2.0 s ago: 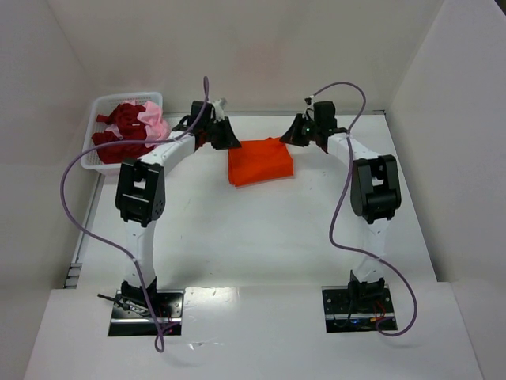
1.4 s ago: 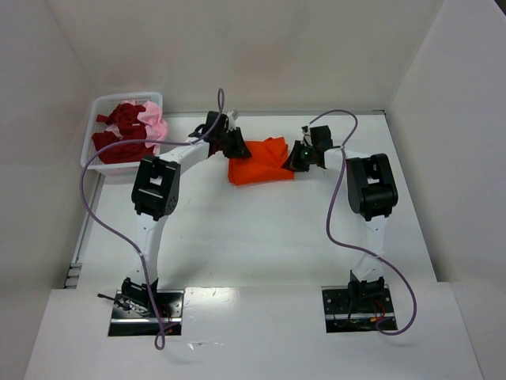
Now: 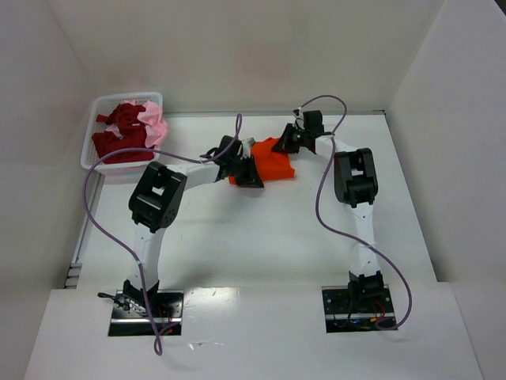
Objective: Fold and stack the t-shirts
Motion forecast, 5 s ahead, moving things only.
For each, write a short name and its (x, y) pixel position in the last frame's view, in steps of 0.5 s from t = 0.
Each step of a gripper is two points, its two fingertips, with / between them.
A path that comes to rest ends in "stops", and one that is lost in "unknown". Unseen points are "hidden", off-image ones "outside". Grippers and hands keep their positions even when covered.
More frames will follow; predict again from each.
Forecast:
robot's left gripper: (263, 186)/(263, 186) (259, 188)/(262, 187) (257, 163)/(263, 162) (252, 173)/(254, 173) (252, 178)/(254, 178) (252, 178)/(255, 178) (253, 179)/(256, 179) (253, 180)/(257, 180) (243, 148)/(259, 146) (239, 149)/(243, 148) (231, 149)/(235, 148)
robot's right gripper: (272, 149)/(272, 149) (270, 137)/(272, 138) (279, 135)/(289, 138) (280, 148)/(286, 150) (282, 140)/(282, 140) (279, 139)/(287, 141) (283, 142)/(284, 142) (280, 131)/(282, 132) (292, 140)/(299, 142) (289, 163)/(289, 163) (287, 169)/(287, 169)

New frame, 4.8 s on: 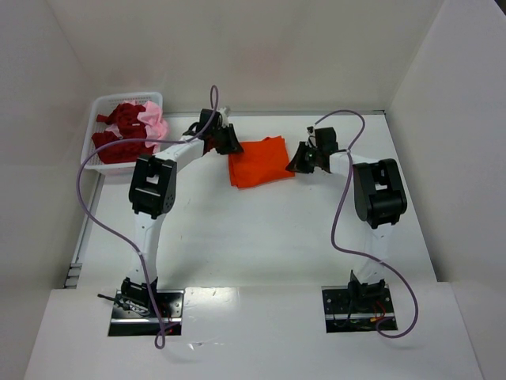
folded orange t-shirt: (261, 162) (261, 162) (261, 162) (261, 162) (261, 162) (261, 162) (260, 163) (257, 163) (271, 158) (298, 149) (324, 145)
robot's left gripper: (239, 151)/(242, 150) (226, 150)/(231, 148) (215, 159)/(233, 154) (219, 171)/(237, 167) (218, 172)/(237, 168) (218, 172)/(237, 168) (219, 171)/(237, 167) (219, 169)/(237, 165) (218, 163)/(237, 160) (217, 165)/(235, 163) (215, 171)/(234, 168)
robot's right gripper: (287, 168)/(287, 168) (288, 171)/(288, 171) (285, 124)/(295, 127) (278, 150)/(293, 154) (275, 152)/(292, 155) (273, 152)/(288, 155) (270, 153)/(283, 157) (271, 160)/(273, 161) (280, 159)/(280, 159) (319, 142)/(319, 142) (355, 124)/(355, 124)

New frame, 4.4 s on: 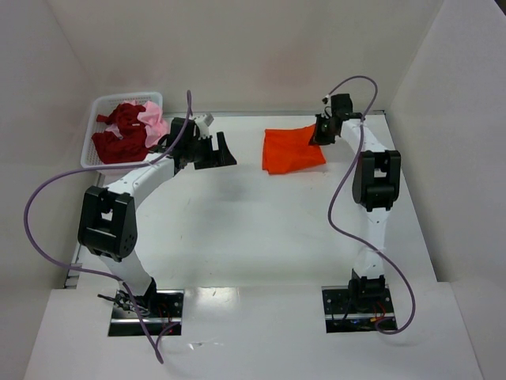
folded orange t-shirt: (293, 150) (320, 145) (346, 141) (359, 140) (360, 141) (360, 141) (360, 141) (360, 140) (361, 133) stops
robot's left gripper: (217, 165)/(236, 162) (215, 169)/(234, 167) (214, 174)/(233, 171) (214, 176)/(233, 172) (216, 172)/(235, 169) (215, 169)/(234, 166) (214, 168)/(233, 165) (213, 169)/(233, 166) (214, 172)/(233, 168) (215, 171)/(234, 167) (211, 164)/(231, 162)
robot's right gripper: (311, 144)/(311, 144) (351, 127)/(351, 127) (365, 133)/(365, 133) (371, 138)/(386, 140) (349, 126)/(373, 132) (348, 162)/(366, 171) (364, 169)/(373, 174) (375, 166)/(383, 170) (379, 153)/(389, 159) (376, 151)/(390, 157) (392, 98)/(393, 98)

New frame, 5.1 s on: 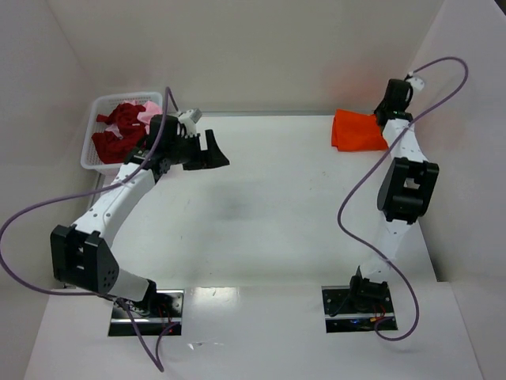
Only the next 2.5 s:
robot's left gripper: (209, 164)/(228, 162) (201, 167)/(222, 165) stops
robot's right gripper: (386, 112)/(387, 113) (380, 140)/(382, 142) (385, 138)/(389, 140) (382, 137)/(389, 142) (386, 96)/(389, 98) (371, 119)/(377, 123)

